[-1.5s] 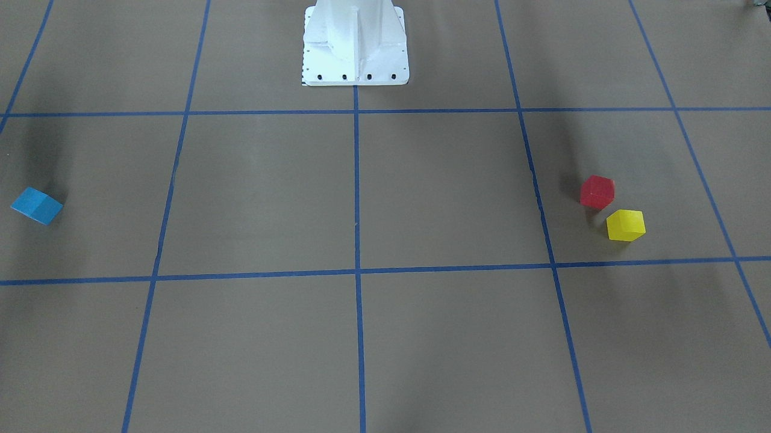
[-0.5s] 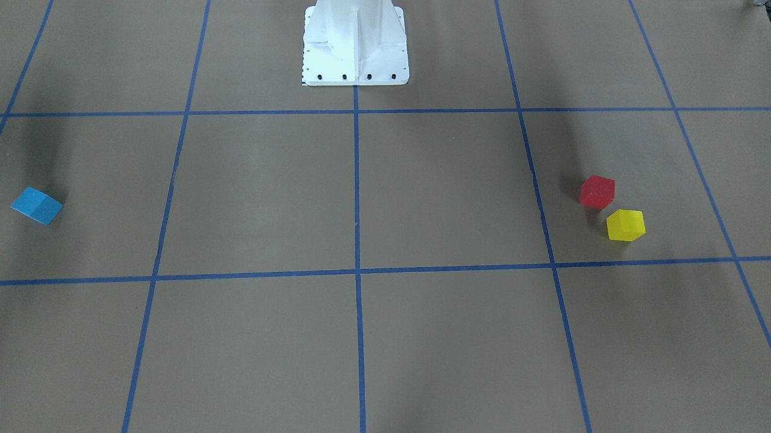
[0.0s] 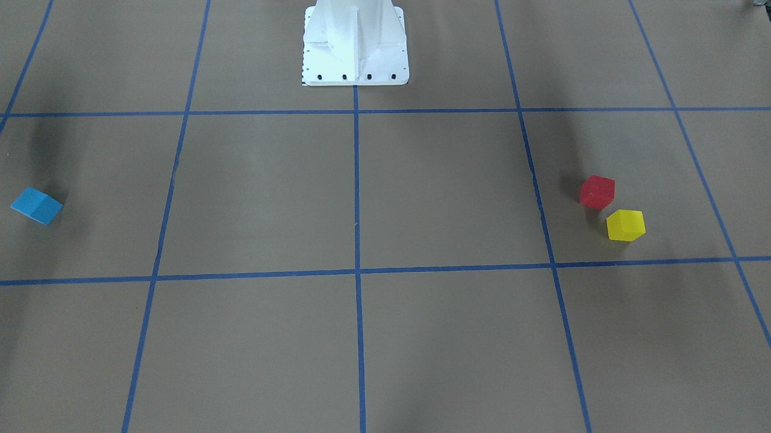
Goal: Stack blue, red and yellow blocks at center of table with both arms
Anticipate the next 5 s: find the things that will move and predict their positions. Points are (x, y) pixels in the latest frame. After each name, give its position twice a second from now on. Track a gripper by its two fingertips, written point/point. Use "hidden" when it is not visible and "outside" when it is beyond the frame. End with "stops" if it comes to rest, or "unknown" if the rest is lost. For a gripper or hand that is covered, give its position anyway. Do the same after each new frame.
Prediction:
blue block: (37, 206) (37, 206) (37, 206) (42, 208) (58, 216) (74, 223) (157, 221) (283, 213) (333, 213) (353, 215) (357, 216)
robot's right gripper: outside (35, 194)/outside (48, 208)/(12, 196) (50, 211)/(16, 198) (49, 211)/(26, 202) (70, 220)/(49, 214) (173, 220)/(149, 217) (313, 207)/(288, 206) (362, 212)/(338, 211) (364, 217)/(341, 217) (366, 217)/(343, 217)

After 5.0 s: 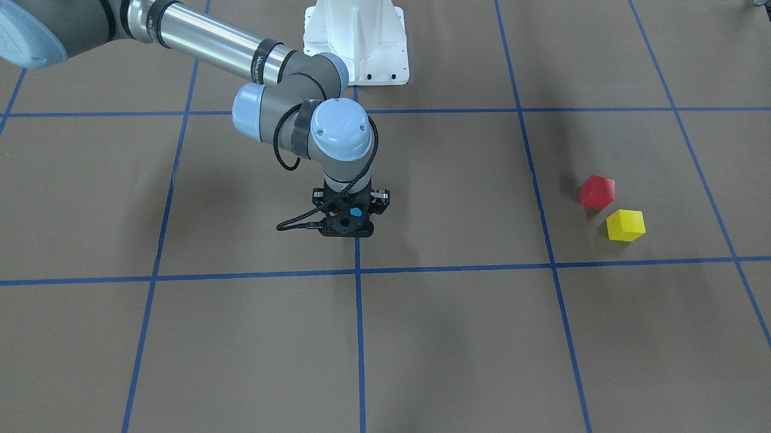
red block: (598, 191) (598, 191) (598, 191) (598, 191) (598, 191) (598, 191) (598, 191) (598, 191) (598, 193) (551, 188) (478, 181)
robot's left gripper: outside outside outside (746, 182)/(706, 179) (651, 187)/(613, 181) (631, 185)/(592, 177) (626, 189)/(587, 177) (623, 193)/(584, 182) (617, 196)/(585, 188) (592, 190)/(569, 184) (491, 181)/(465, 180)
robot's right gripper: (366, 217)/(343, 217) (369, 218)/(345, 218) (372, 217)/(345, 217) (378, 214)/(334, 216) (327, 211)/(282, 213) (314, 212)/(269, 214) (300, 212)/(255, 214) (289, 210)/(244, 211) (287, 210)/(243, 211) (282, 210)/(237, 211) (208, 207)/(161, 212)

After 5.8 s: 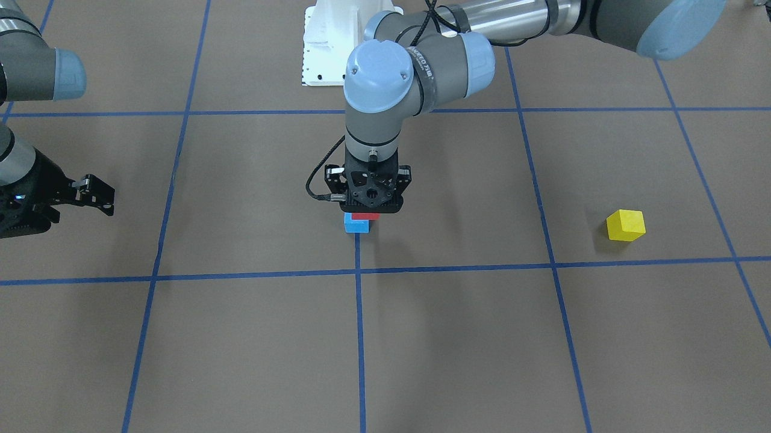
robot's left gripper: (376, 207)/(349, 207) (370, 212)/(343, 212) (367, 209)/(341, 209) (368, 210)/(342, 209) (369, 210)/(343, 209) (369, 210)/(343, 209) (369, 210)/(343, 209) (370, 211)/(343, 209) (378, 208)/(334, 206) (404, 192)/(356, 189) (556, 205)/(507, 198)

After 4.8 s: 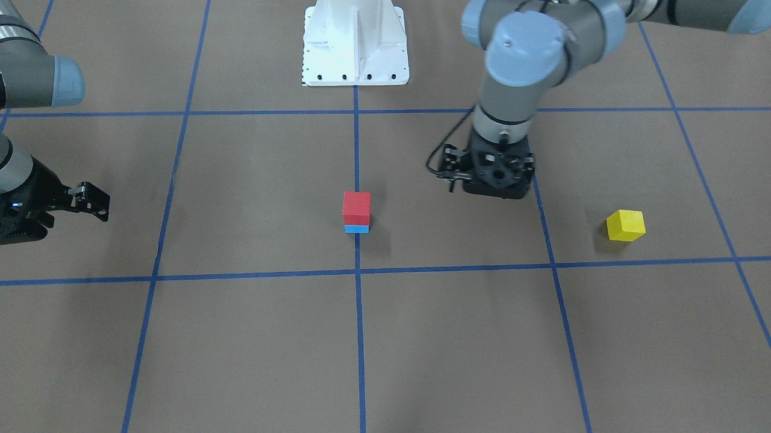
yellow block: (625, 225) (625, 225) (625, 225) (625, 225) (625, 225) (625, 225) (625, 225) (622, 224) (609, 219) (573, 214) (459, 204)
robot's left gripper: (501, 196)/(452, 190) (641, 218)/(594, 209) (669, 230)/(625, 221) (669, 229)/(625, 221) (663, 227)/(620, 221) (660, 235)/(620, 232) (655, 237)/(616, 235) (638, 232)/(602, 228) (619, 225)/(597, 222) (555, 210)/(530, 209) (431, 186)/(405, 186)

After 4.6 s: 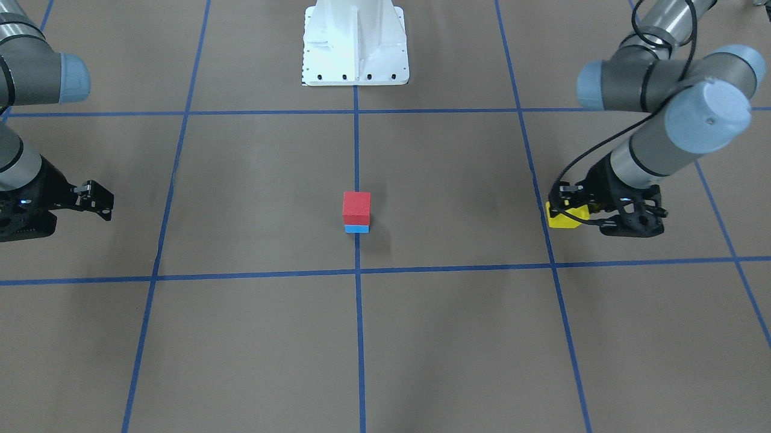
yellow block: (567, 213) (438, 202) (358, 195) stops
robot's left gripper: (536, 204)/(510, 204) (414, 189)/(387, 189) (370, 207)/(342, 207) (369, 210)/(342, 209) (368, 206)/(341, 206) stops

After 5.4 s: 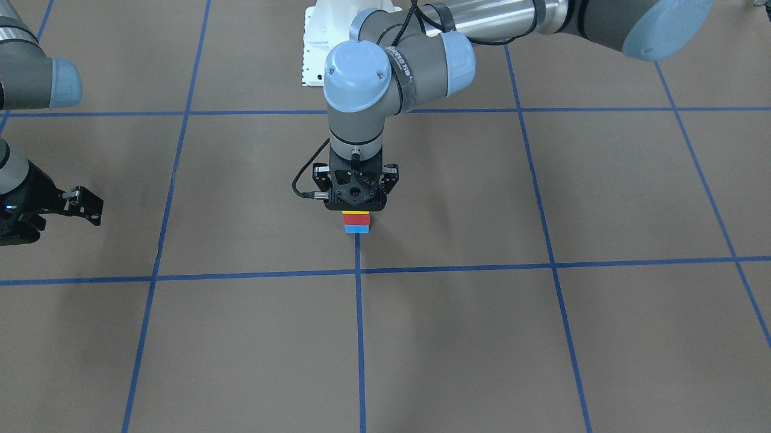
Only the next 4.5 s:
robot's left gripper: (369, 203)/(342, 202) (368, 201)/(341, 201) (376, 197)/(329, 195) (426, 171)/(378, 166) (580, 173)/(533, 161) (730, 191)/(682, 177) outside/(756, 183) outside outside outside
robot's right gripper: (98, 221)/(46, 226) (98, 221)/(46, 226) (98, 221)/(47, 226) (97, 221)/(45, 226) (75, 219)/(22, 223) outside outside outside outside outside

